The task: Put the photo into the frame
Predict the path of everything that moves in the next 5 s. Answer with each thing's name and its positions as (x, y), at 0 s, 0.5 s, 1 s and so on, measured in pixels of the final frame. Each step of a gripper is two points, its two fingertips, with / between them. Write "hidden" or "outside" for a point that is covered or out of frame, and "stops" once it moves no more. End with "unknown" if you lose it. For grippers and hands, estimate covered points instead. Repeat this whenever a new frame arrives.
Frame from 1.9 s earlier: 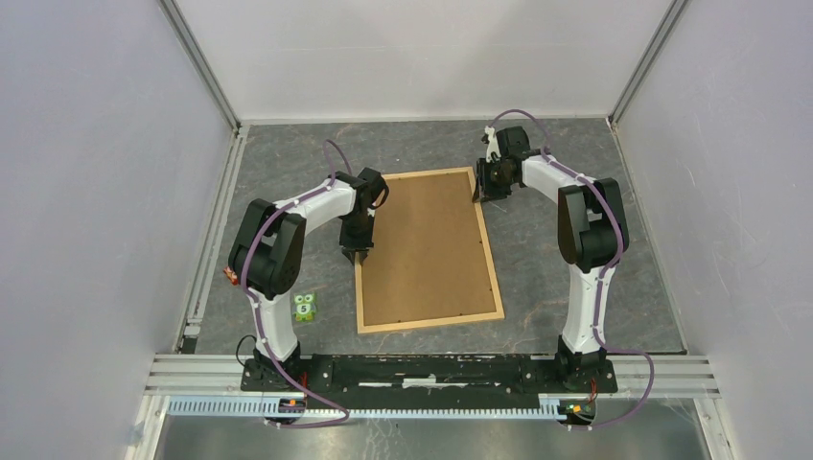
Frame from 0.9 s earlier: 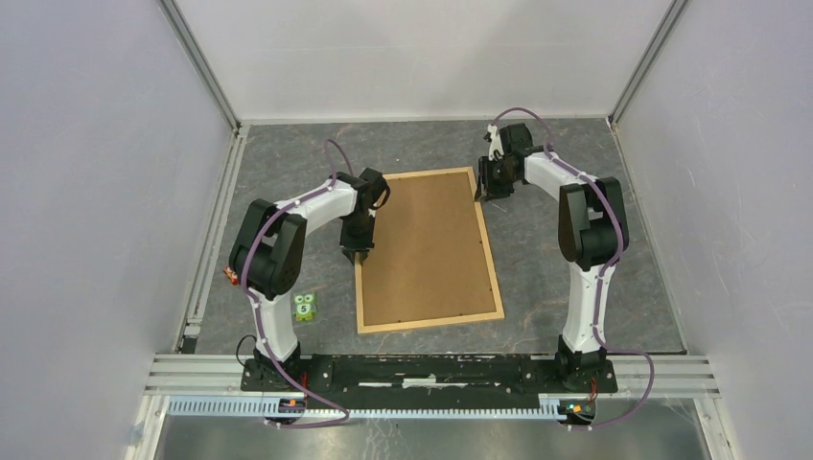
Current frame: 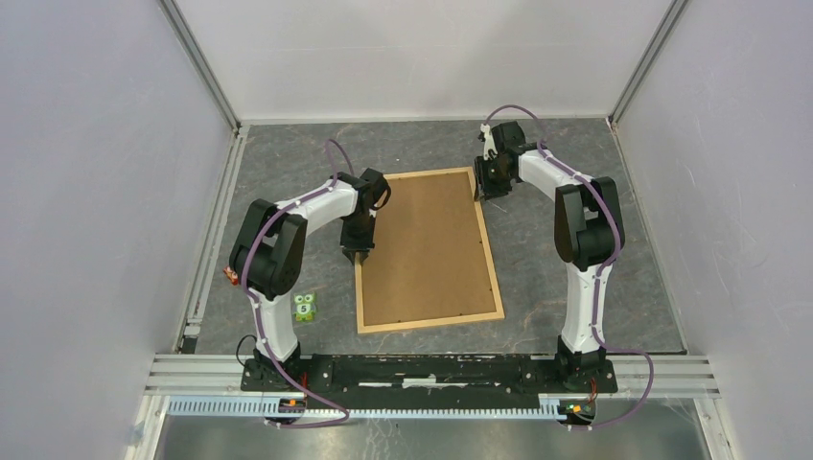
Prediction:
robot's left gripper: (355, 262)/(360, 263) (355, 262)/(360, 263) (355, 262)/(360, 263) (355, 262)/(360, 263) (355, 262)/(360, 263) (355, 262)/(360, 263) (355, 262)/(360, 263) (354, 262)/(359, 262) (378, 230)/(403, 230) (448, 211)/(466, 208) (453, 199)/(468, 196)
robot's right gripper: (477, 199)/(485, 198) (477, 199)/(485, 198) (470, 201)/(480, 200) (470, 195)/(483, 194) (475, 196)/(484, 195) (476, 199)/(484, 197) (475, 200)/(481, 199) (468, 206)/(483, 205) (480, 228)/(482, 227) stops

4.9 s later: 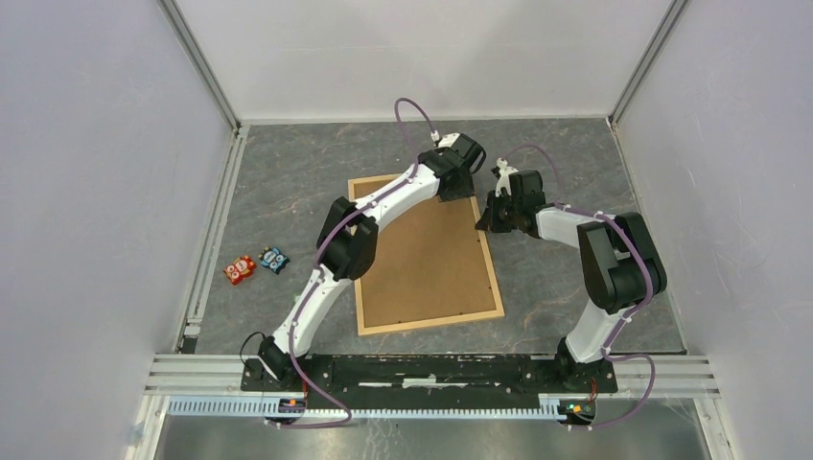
wooden picture frame: (420, 249) (420, 249) (420, 249) (420, 249) (420, 257) (427, 267) (432, 273) stops
robot's left gripper: (453, 198)/(468, 195) (458, 199)/(468, 198) (459, 198)/(469, 197) (461, 199)/(471, 199) (423, 223)/(448, 224) (355, 250)/(377, 248) (357, 266)/(370, 265) stops
robot's right gripper: (479, 227)/(479, 227) (478, 226)/(478, 226) (478, 226)/(478, 226) (478, 226)/(478, 226) (485, 245)/(485, 245) (493, 247)/(506, 247) (497, 218)/(507, 217) (489, 218)/(495, 217) stops

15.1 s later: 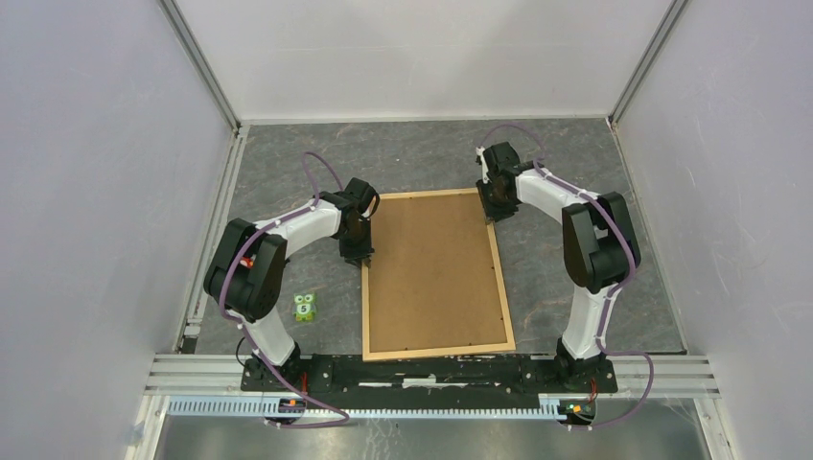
wooden picture frame: (432, 273) (432, 273) (432, 273) (432, 273) (432, 273) (432, 273) (432, 273) (432, 273) (433, 273) (435, 273) (421, 255)
robot's left gripper: (363, 265)/(368, 265) (363, 265)/(368, 265) (363, 265)/(368, 265) (363, 265)/(368, 265) (363, 265)/(368, 265) (363, 265)/(368, 265) (363, 265)/(368, 265) (363, 265)/(368, 265) (363, 265)/(368, 265) (366, 266)/(371, 265) (380, 197)/(393, 193)
robot's right gripper: (490, 222)/(496, 220) (483, 223)/(493, 222) (486, 213)/(497, 210) (488, 221)/(497, 219) (489, 222)/(496, 220) (489, 221)/(495, 220) (490, 222)/(496, 220) (488, 225)/(494, 224) (477, 222)/(498, 223) (470, 244)/(493, 242) (461, 259)/(484, 262)

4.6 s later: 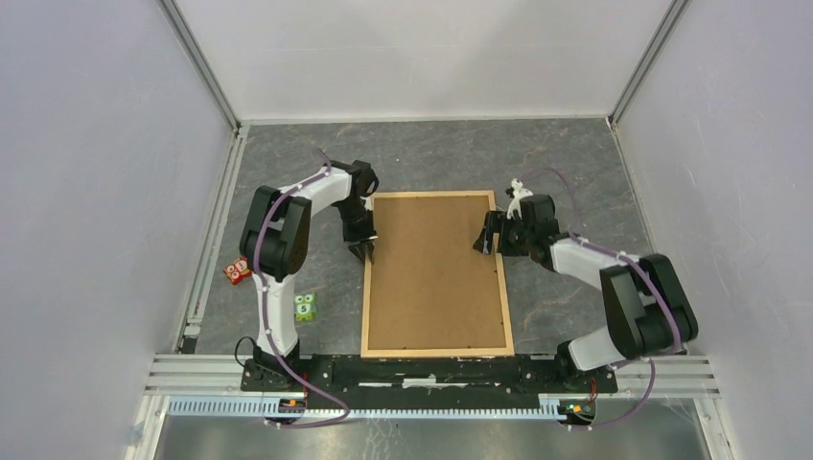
wooden picture frame: (436, 273) (415, 247) (406, 236) stops
robot's left gripper: (370, 263)/(374, 262) (387, 184)/(408, 179) (327, 228)/(361, 223) (318, 258)/(337, 254) (321, 258)/(330, 257) stops
robot's right gripper: (473, 246)/(496, 247) (454, 275)/(479, 273) (482, 216)/(512, 212) (484, 243)/(502, 239) (495, 247)/(504, 245) (495, 249)/(503, 247) (494, 248)/(501, 247) (487, 250)/(498, 248) (483, 205)/(495, 203) (483, 205)/(487, 205) (482, 206)/(486, 205)

